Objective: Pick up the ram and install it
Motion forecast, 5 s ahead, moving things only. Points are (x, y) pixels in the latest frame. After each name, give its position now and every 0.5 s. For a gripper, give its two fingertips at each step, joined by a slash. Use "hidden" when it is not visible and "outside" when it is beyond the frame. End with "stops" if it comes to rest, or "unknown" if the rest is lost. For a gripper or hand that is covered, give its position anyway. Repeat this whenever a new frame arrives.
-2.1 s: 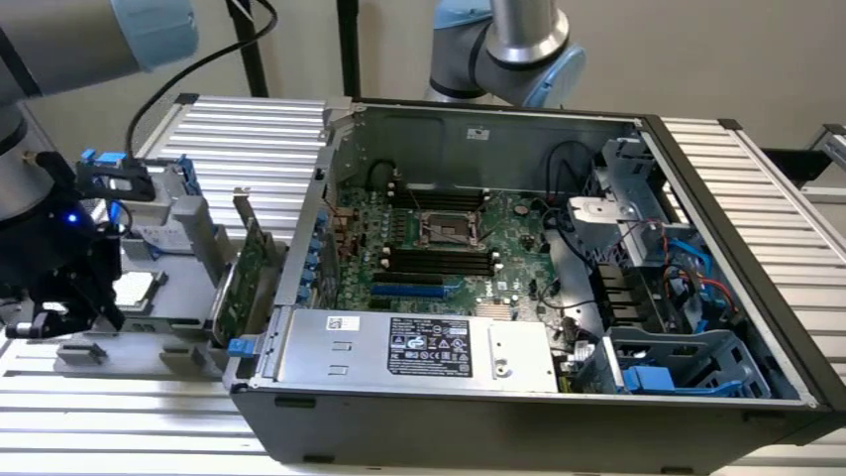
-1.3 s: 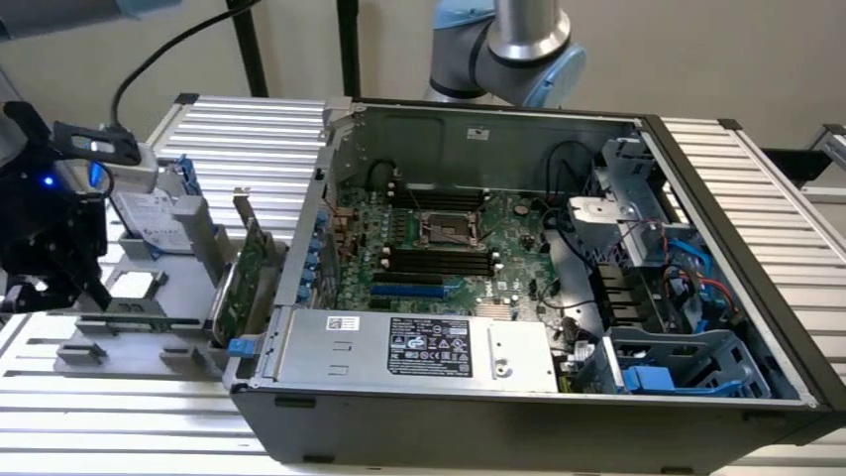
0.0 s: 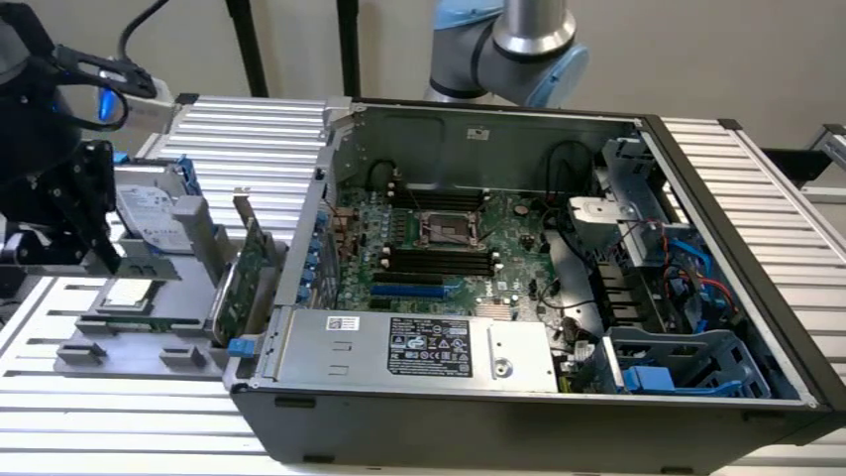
green RAM stick: (102, 267) (115, 254) (133, 243) (155, 235) (180, 234) (207, 233) (235, 232) (263, 231) (291, 231) (319, 231) (346, 229)
gripper: (107, 264)/(107, 264) (120, 250)/(120, 250) (139, 238)/(139, 238) (163, 230)/(163, 230) (189, 228)/(189, 228) (217, 227)/(217, 227) (245, 227)/(245, 227) (272, 227)/(272, 227) (300, 227)/(300, 227) (328, 227)/(328, 227) (355, 226)/(355, 226)

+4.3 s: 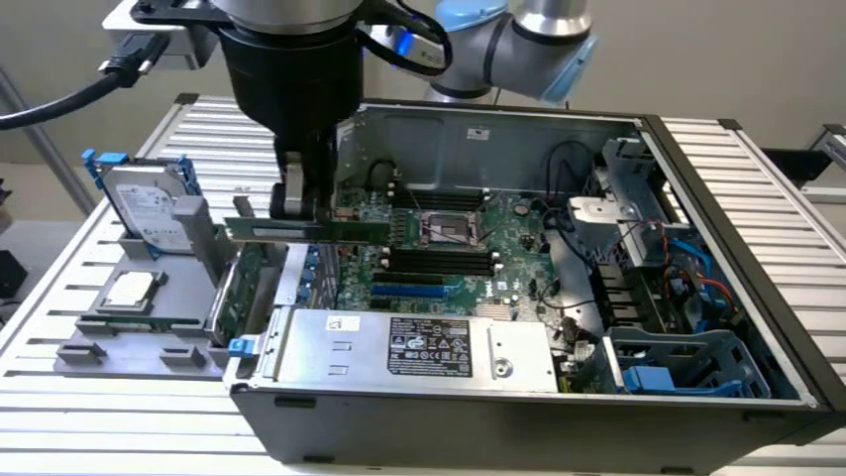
green RAM stick: (308, 231) (335, 230) (363, 228) (387, 226) (406, 221) (408, 211) (411, 203) (416, 194) (430, 193) (442, 198) (449, 202)
gripper: (317, 227)/(317, 227) (344, 226)/(344, 226) (371, 225)/(371, 225) (397, 224)/(397, 224) (414, 220)/(414, 220) (417, 211)/(417, 211) (419, 202)/(419, 202) (422, 194)/(422, 194) (434, 192)/(434, 192) (451, 196)/(451, 196) (455, 202)/(455, 202)

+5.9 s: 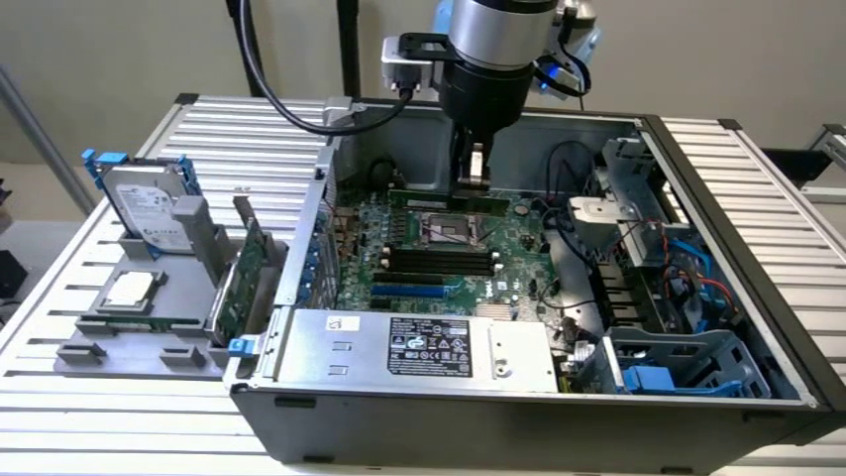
green RAM stick: (449, 204) (449, 204) (448, 206) (447, 209) (446, 214) (445, 218) (445, 223) (444, 229) (443, 234) (443, 241) (442, 245)
gripper: (455, 203)/(455, 203) (455, 203)/(455, 203) (455, 205)/(455, 205) (452, 209)/(452, 209) (450, 212)/(450, 212) (450, 218)/(450, 218) (449, 223)/(449, 223) (449, 229)/(449, 229) (449, 234)/(449, 234) (449, 240)/(449, 240) (448, 245)/(448, 245)

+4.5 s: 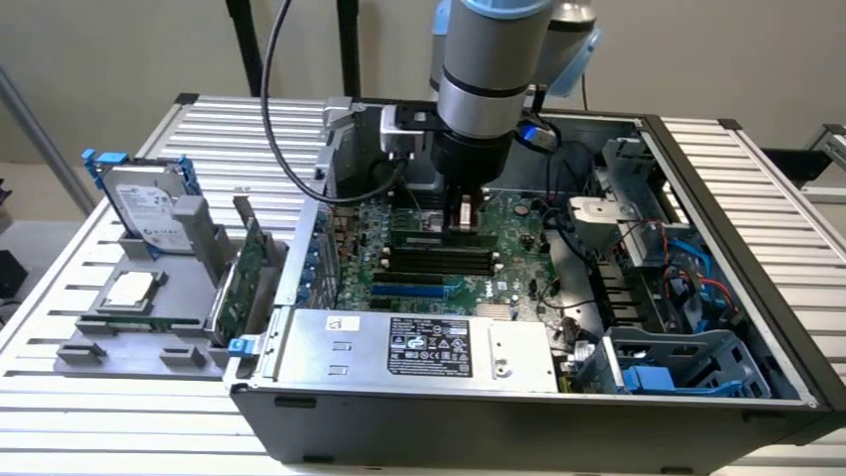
green RAM stick: (443, 241) (442, 245) (442, 249) (442, 251) stops
gripper: (449, 240)/(449, 240) (448, 245)/(448, 245) (448, 249)/(448, 249) (448, 251)/(448, 251) (448, 253)/(448, 253) stops

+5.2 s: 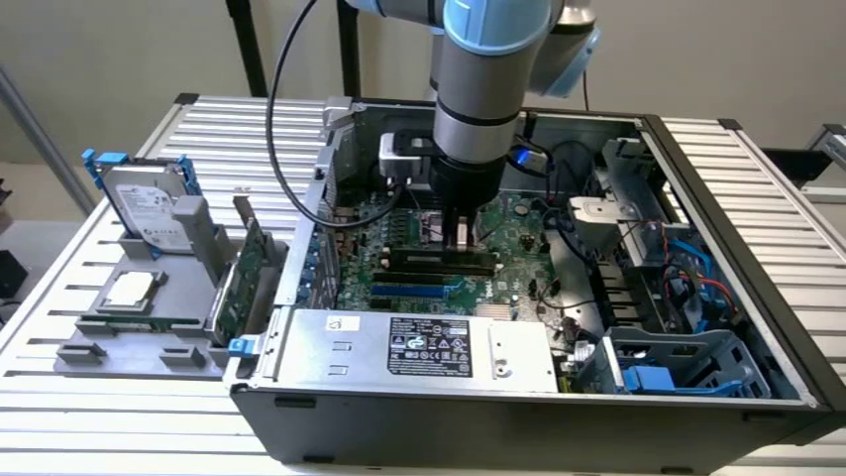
gripper: (448, 259)/(448, 259) (448, 258)/(448, 258) (448, 259)/(448, 259) (448, 260)/(448, 260) (447, 260)/(447, 260) (447, 261)/(447, 261) (446, 231)/(449, 282) (447, 226)/(450, 278) (448, 217)/(451, 268) (447, 247)/(447, 247) (447, 247)/(447, 247)

